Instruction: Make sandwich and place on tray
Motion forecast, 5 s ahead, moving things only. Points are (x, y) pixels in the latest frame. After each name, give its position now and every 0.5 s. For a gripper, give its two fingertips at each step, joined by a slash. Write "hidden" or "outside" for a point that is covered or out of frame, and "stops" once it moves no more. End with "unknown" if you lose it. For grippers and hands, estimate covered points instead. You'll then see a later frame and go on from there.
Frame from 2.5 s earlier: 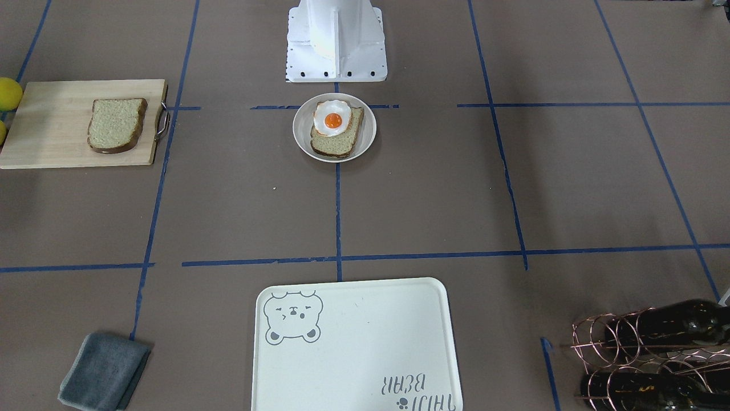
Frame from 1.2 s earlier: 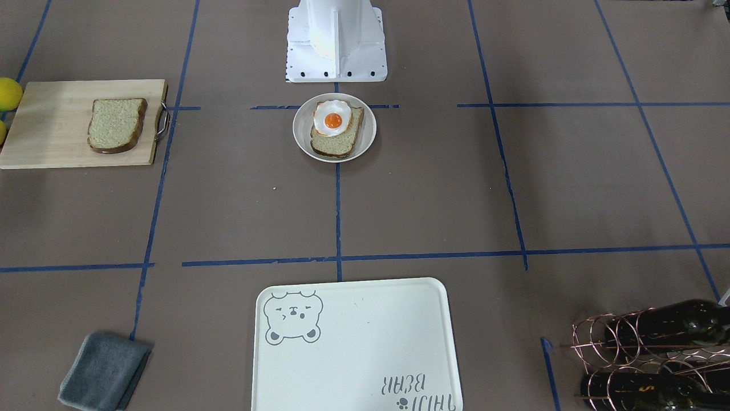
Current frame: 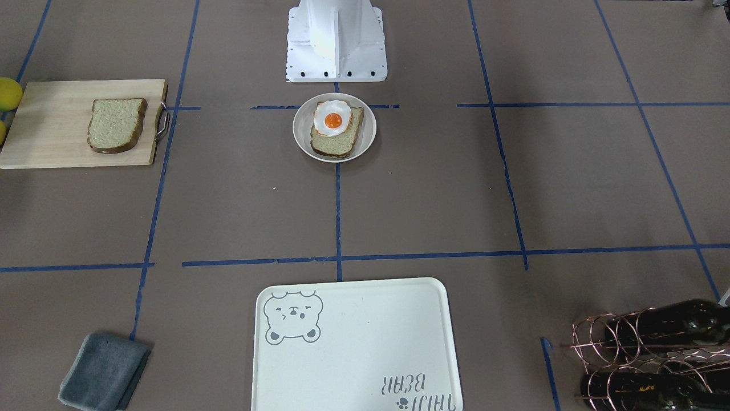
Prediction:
plain bread slice: (116, 124) (116, 124) (116, 124) (116, 124) (116, 124) (116, 124) (116, 124) (116, 124) (116, 124) (123, 121) (130, 118)
robot's right gripper: outside outside outside (61, 128)/(25, 137) (96, 126)/(66, 134) (94, 122)/(72, 128) (98, 123)/(77, 129) (103, 128)/(84, 134) (100, 131)/(90, 133) (97, 130)/(96, 131) (116, 118)/(114, 118)

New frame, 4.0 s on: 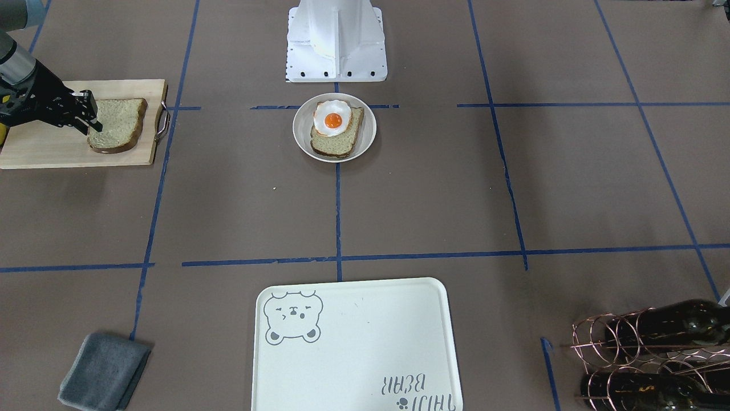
plain bread slice: (116, 124) (123, 121) (130, 118) (186, 118) (254, 120) (323, 121) (339, 123) stops
robot's right gripper: (100, 130)/(90, 133) (97, 130)/(96, 131) (115, 118)/(114, 119) (160, 117)/(159, 118) (247, 123)/(245, 124) (315, 120)/(314, 120) (321, 126)/(319, 127) (320, 126)/(311, 129) (294, 135)/(257, 144) (211, 167)/(167, 178) (64, 175)/(12, 191)

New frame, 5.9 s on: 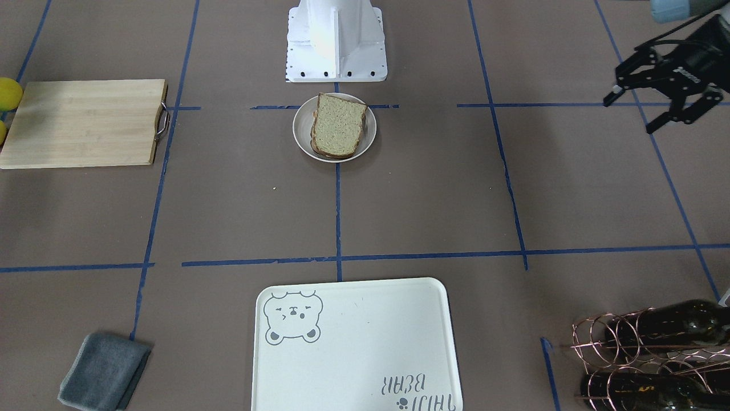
plain bread slice: (339, 126) (339, 126) (339, 126) (339, 126) (339, 126) (339, 126) (339, 125) (339, 124) (338, 123) (340, 132) (352, 178)
white round plate: (334, 127) (334, 127) (334, 127) (334, 127) (334, 127) (334, 127) (334, 126) (334, 126) (334, 126) (335, 134) (348, 179)
robot's left gripper: (607, 120)/(568, 97) (501, 111)/(464, 94) (424, 130)/(388, 120) (411, 152)/(379, 144) (397, 149)/(381, 146) (387, 137)/(370, 134) (380, 130)/(366, 126) (377, 128)/(366, 126) (371, 125)/(369, 124) (373, 127)/(372, 127) (396, 153)/(395, 153)

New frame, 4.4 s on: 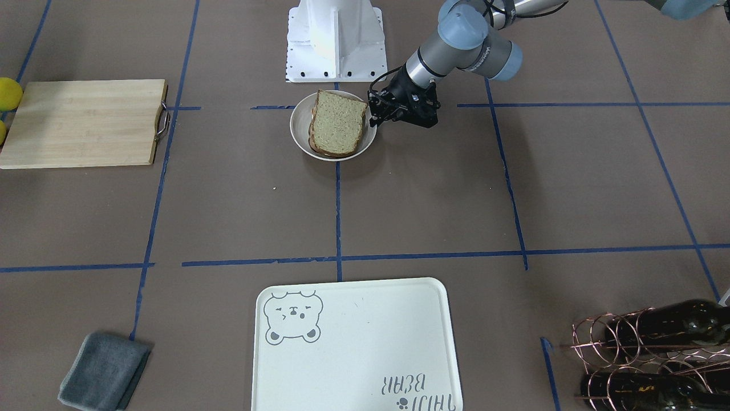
plain bread slice: (338, 123) (350, 169) (362, 215) (363, 268) (357, 322) (358, 358) (358, 364) stops
white round plate: (333, 126) (345, 170) (358, 215) (359, 265) (355, 316) (357, 349) stops
bread slice with egg topping: (335, 129) hidden hidden hidden hidden hidden (357, 353) stops
fried egg: hidden hidden hidden hidden (354, 299) (356, 331) stops
robot's left gripper: (371, 125)/(370, 125) (393, 146)/(391, 146) (412, 199)/(410, 199) (407, 259)/(405, 259) (404, 307)/(402, 307) (407, 331)/(404, 332) (419, 327)/(383, 331) (454, 282)/(410, 279) (530, 212)/(484, 200) (667, 175)/(618, 160) outside/(706, 122)

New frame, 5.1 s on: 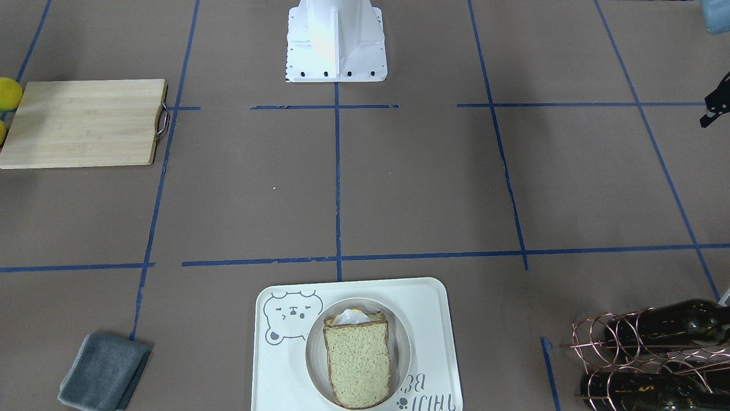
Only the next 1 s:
robot's left gripper: outside/(714, 117) outside outside

